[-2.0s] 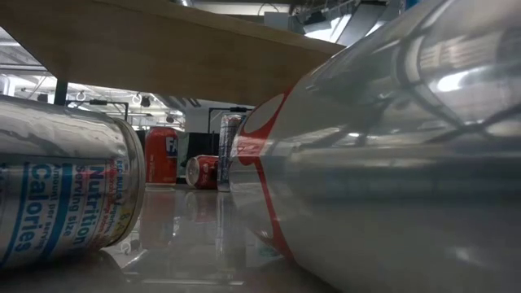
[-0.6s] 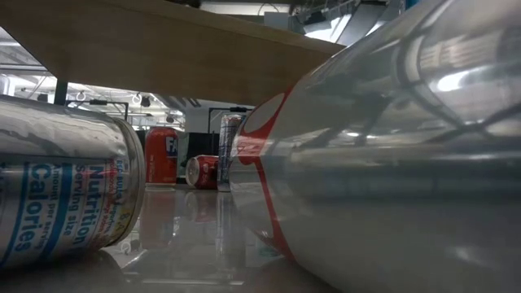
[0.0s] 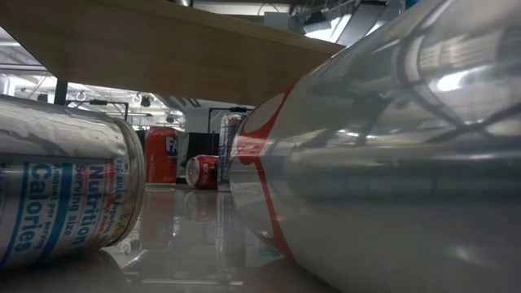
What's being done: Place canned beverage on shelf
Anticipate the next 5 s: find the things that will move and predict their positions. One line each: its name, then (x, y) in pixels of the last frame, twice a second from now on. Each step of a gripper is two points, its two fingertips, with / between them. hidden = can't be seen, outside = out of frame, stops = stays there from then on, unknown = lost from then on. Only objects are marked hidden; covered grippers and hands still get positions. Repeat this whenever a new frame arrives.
orange Fanta can: (161, 156) (161, 156) (161, 156) (162, 156) (164, 156) (166, 156) (167, 156) (172, 137) (188, 79) (187, 27) (177, 4)
left gripper: outside outside (154, 115)/(185, 117) (153, 127)/(183, 129) (150, 139)/(181, 139) (151, 146)/(183, 148) (153, 146)/(183, 148) (160, 126)/(187, 131) (175, 69)/(204, 73) outside outside

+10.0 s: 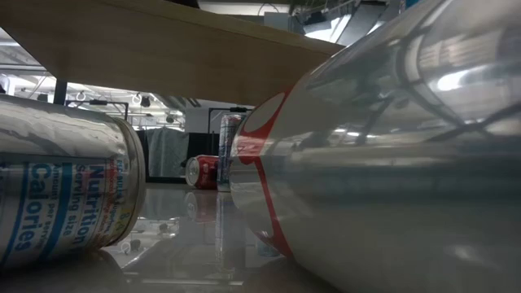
right gripper: outside outside outside outside outside outside (313, 90)/(288, 90) (311, 115)/(284, 115) (309, 137)/(281, 137) (309, 144)/(281, 144) (307, 147)/(283, 147)

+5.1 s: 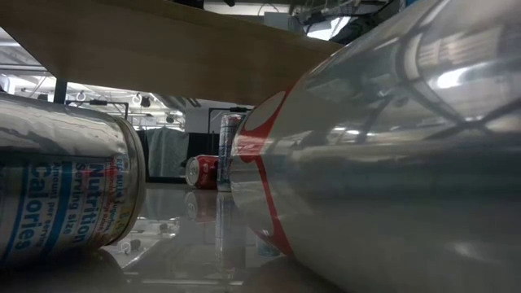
silver soda can: hidden hidden hidden hidden hidden (314, 25) (317, 36) (320, 45) (324, 45) stops
right gripper: (306, 148)/(283, 148) (306, 145)/(283, 145) (311, 112)/(290, 113) (313, 73)/(295, 75) (313, 34)/(298, 38) (314, 15)/(301, 21) (317, 28)/(303, 32) (321, 38)/(306, 41) (323, 39)/(310, 42) stops

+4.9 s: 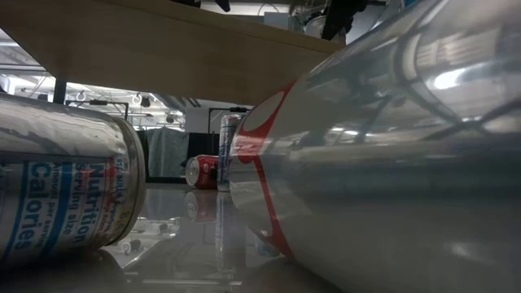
right gripper: (325, 40)/(310, 43) (325, 40)/(310, 43) (331, 42)/(298, 44) (317, 32)/(293, 28) outside outside outside outside outside outside outside

